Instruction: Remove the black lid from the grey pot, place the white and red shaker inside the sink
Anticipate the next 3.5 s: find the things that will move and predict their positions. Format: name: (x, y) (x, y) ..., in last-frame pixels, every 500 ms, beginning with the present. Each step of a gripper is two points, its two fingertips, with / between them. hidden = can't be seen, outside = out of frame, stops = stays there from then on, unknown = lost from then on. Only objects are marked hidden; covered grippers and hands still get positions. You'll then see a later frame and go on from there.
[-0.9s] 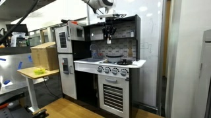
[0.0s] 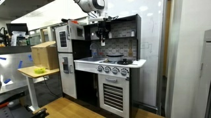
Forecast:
white and red shaker: (103, 43) (99, 48) (98, 52) (98, 54) (98, 55) hidden hidden hidden
gripper: (103, 42)/(100, 42) (98, 48)/(95, 48) (98, 51)/(95, 51) (100, 52)/(97, 51) (101, 54)/(98, 54) (97, 57)/(94, 56) (99, 57)/(92, 55) (104, 53)/(95, 51)

